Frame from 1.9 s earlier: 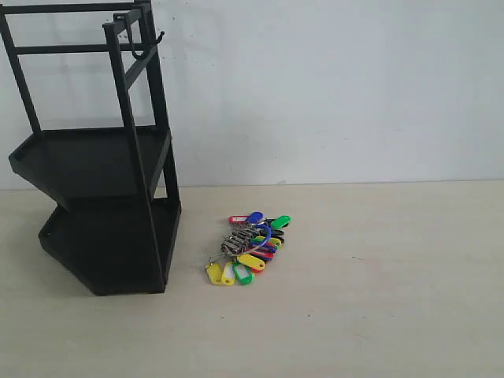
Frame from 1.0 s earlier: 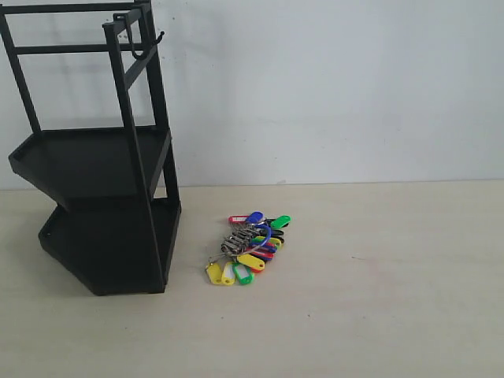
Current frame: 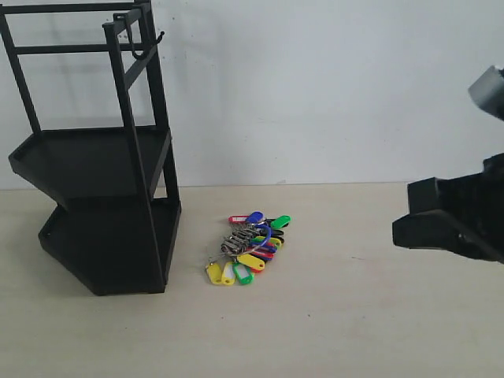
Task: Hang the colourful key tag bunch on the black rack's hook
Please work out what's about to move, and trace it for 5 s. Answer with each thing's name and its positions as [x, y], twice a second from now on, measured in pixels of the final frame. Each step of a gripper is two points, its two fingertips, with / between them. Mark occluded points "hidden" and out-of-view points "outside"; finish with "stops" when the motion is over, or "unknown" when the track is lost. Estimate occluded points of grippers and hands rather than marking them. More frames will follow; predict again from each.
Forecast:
colourful key tag bunch: [248, 247] [248, 247] [248, 247] [248, 247] [248, 247] [245, 248] [237, 249] [231, 250] [229, 250] [231, 240] [254, 212]
robot's right gripper: [398, 232]/[399, 232] [330, 222]/[330, 222] [274, 225]/[301, 233] [254, 233]/[274, 241] [253, 234]/[273, 243] [260, 232]/[279, 242] [240, 237]/[259, 246] [245, 239]/[256, 244] [250, 240]/[253, 241] [240, 198]/[243, 199] [260, 156]/[263, 157]

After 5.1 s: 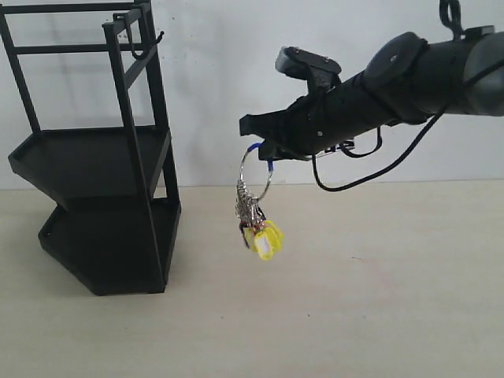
colourful key tag bunch: [258, 206] [277, 203] [271, 201] [256, 201] [241, 173] [225, 129] [197, 119] [173, 117] [161, 113] [156, 118] [155, 128]
robot's right gripper: [262, 152]/[265, 153] [273, 150]/[275, 150] [270, 148]/[273, 148] [267, 143]/[270, 143] [256, 86]/[259, 86] [225, 67]/[228, 67] [198, 34]/[202, 33] [174, 56]/[177, 56] [151, 55]/[155, 54] [130, 52]/[178, 42] [127, 37]/[181, 28]

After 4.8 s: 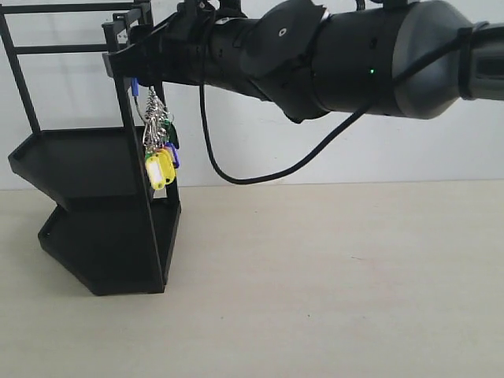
robot's right gripper: [127, 50]/[181, 40] [129, 36]/[170, 30] [163, 65]/[183, 62] [193, 113]/[194, 113] [186, 127]/[187, 127] [268, 108]/[269, 108] outside outside outside outside outside

